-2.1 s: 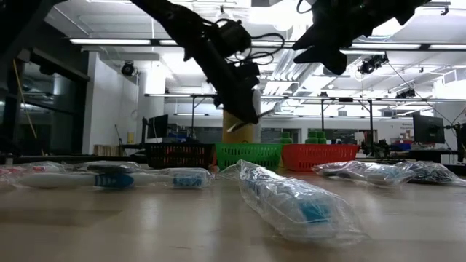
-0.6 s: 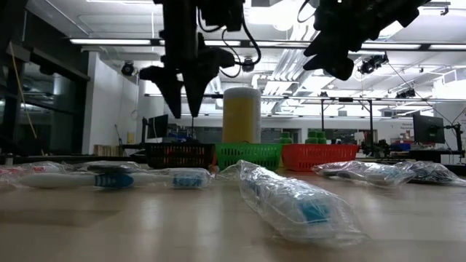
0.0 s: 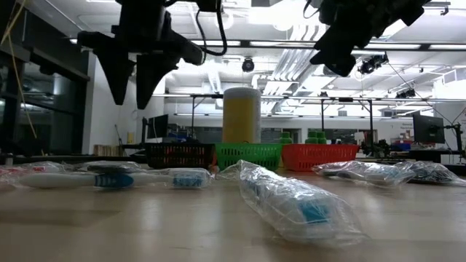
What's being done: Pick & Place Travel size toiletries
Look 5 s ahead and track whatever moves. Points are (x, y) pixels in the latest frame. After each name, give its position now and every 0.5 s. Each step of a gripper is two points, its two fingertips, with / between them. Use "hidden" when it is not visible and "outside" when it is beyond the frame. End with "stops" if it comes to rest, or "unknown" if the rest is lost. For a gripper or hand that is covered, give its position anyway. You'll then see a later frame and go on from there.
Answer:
thin flat sachet: (111, 168) (111, 168) (111, 168) (111, 168) (111, 168) (111, 168) (111, 168) (106, 169) (101, 170) (98, 162) (173, 123)
wrapped white and blue toothbrush: (113, 180) (113, 180) (113, 180) (113, 180) (113, 180) (113, 180) (113, 180) (108, 180) (104, 181) stops
robot's left gripper: (123, 107)/(144, 111) (116, 130)/(141, 131) (129, 135)/(157, 130) (141, 150)/(171, 145) (118, 162)/(152, 160) (115, 164)/(161, 158) (104, 181)/(161, 177) (98, 190)/(145, 187) (104, 190)/(131, 188) (103, 178)/(130, 177) (169, 138)/(191, 131)
robot's right gripper: (314, 50)/(311, 62) (329, 49)/(325, 61) (328, 51)/(325, 62) (328, 53)/(325, 64) stops

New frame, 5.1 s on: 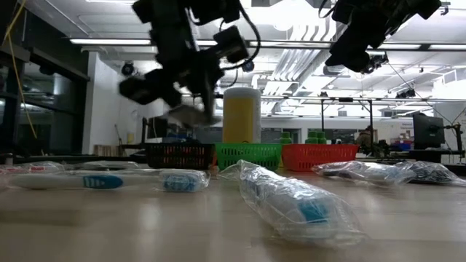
thin flat sachet: (188, 116) (206, 113) (225, 110) (240, 112) (248, 123) (246, 129) hidden hidden hidden hidden hidden
robot's left gripper: (191, 130)/(210, 121) (227, 112)/(238, 105) (226, 116)/(234, 111) (244, 113)/(247, 113) (246, 127)/(249, 127) (241, 133)/(245, 133) (236, 127)/(243, 127) (217, 106)/(226, 104) (171, 96)/(182, 91) (129, 80)/(136, 70) (126, 83)/(131, 73)
robot's right gripper: (329, 54)/(326, 65) (328, 55)/(325, 65) (321, 55)/(321, 65) (316, 56)/(317, 65) (313, 55)/(316, 64) (313, 54)/(316, 64) (315, 54)/(317, 64) (337, 74)/(339, 83) (367, 87)/(371, 97) (386, 100)/(400, 107) (422, 141)/(444, 143)

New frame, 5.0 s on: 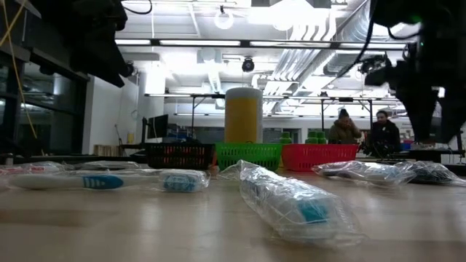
black toiletry in clear wrapper: (427, 174) (419, 174) (405, 170) (375, 147) (306, 78) (271, 49) (260, 48) (253, 50) (247, 52) (242, 54) (218, 71)
robot's left gripper: (126, 83)/(131, 73) (125, 83)/(129, 73) (124, 83)/(129, 72) (125, 83)/(129, 72) (169, 48)/(174, 28) (211, 43)/(222, 21) (232, 53)/(248, 28) (236, 50)/(249, 25) (237, 50)/(241, 43) (237, 52)/(238, 50) (212, 68)/(214, 67)
robot's right gripper: (422, 141)/(444, 143) (428, 181)/(454, 186) (437, 187)/(439, 187) (397, 155)/(397, 155) (321, 85)/(321, 85) (287, 58)/(287, 58) (276, 55)/(276, 55) (265, 56)/(265, 56) (263, 54)/(263, 54) (261, 50)/(262, 52) (281, 34)/(288, 53)

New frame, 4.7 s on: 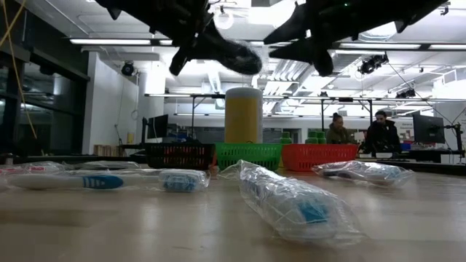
black toiletry in clear wrapper: (240, 57) (204, 80) (195, 115) (191, 128) hidden hidden hidden hidden hidden hidden hidden
robot's left gripper: (233, 57)/(235, 55) (199, 79)/(200, 78) (189, 112)/(190, 111) (190, 129)/(192, 127) (186, 132)/(194, 124) (165, 117)/(174, 110) (103, 113)/(115, 109) (98, 128)/(112, 127) (102, 152)/(115, 152) (102, 160)/(115, 161) (103, 163)/(115, 164)
robot's right gripper: (264, 42)/(268, 54) (287, 32)/(294, 50) (288, 32)/(294, 51) (288, 32)/(295, 51) (288, 34)/(295, 53) (290, 39)/(297, 57) (290, 39)/(297, 58) (290, 39)/(297, 58) (290, 39)/(297, 58) (291, 41)/(297, 59) (292, 45)/(299, 62)

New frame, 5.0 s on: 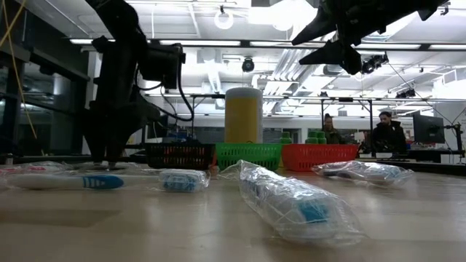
small pale toiletry in clear wrapper: (106, 167) (102, 167) (100, 165) (125, 125) (170, 95) (183, 112) (188, 135) hidden hidden hidden hidden
robot's left gripper: (103, 163)/(115, 164) (98, 168)/(107, 169) (103, 168)/(103, 168) (126, 125)/(126, 125) (177, 86)/(177, 86) (186, 110)/(186, 110) (190, 132)/(190, 132) (190, 130)/(190, 132) (165, 103)/(169, 103) (102, 95)/(109, 93) (24, 104)/(34, 102)

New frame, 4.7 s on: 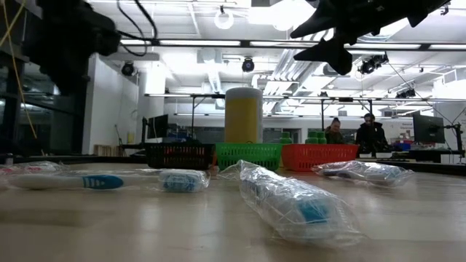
wrapped red and white toothpaste tube: (26, 171) (26, 171) (26, 171) (24, 170) (22, 170) (32, 151) (120, 111) (171, 113) (182, 128) (186, 139) (188, 143)
robot's left gripper: (72, 95)/(80, 92) outside/(5, 115) outside outside outside outside (125, 112)/(125, 112) (183, 106)/(183, 105) (180, 138)/(181, 138) (176, 140)/(178, 140) (165, 122)/(170, 121)
robot's right gripper: (290, 38)/(294, 58) (289, 44)/(296, 63) (297, 65)/(306, 80) stops

